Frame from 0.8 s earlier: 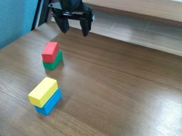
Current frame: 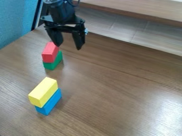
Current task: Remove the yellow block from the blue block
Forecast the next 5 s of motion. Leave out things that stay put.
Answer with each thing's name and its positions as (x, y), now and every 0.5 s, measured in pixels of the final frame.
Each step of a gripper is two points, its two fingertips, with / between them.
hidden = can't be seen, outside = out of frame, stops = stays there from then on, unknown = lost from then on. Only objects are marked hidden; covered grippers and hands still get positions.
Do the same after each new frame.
yellow block: (43, 92) (43, 92) (43, 92) (43, 92) (43, 92) (43, 92) (43, 92) (48, 78) (68, 57) (88, 67) (100, 73)
black robot gripper: (58, 46)/(78, 50) (45, 59)/(66, 63) (32, 71)/(53, 77) (25, 81)/(47, 87) (24, 86)/(45, 92) (25, 90)/(46, 96) (29, 95)/(47, 102) (36, 81)/(53, 86) (57, 60)/(73, 64) (78, 70)/(92, 74) (90, 76)/(104, 80)

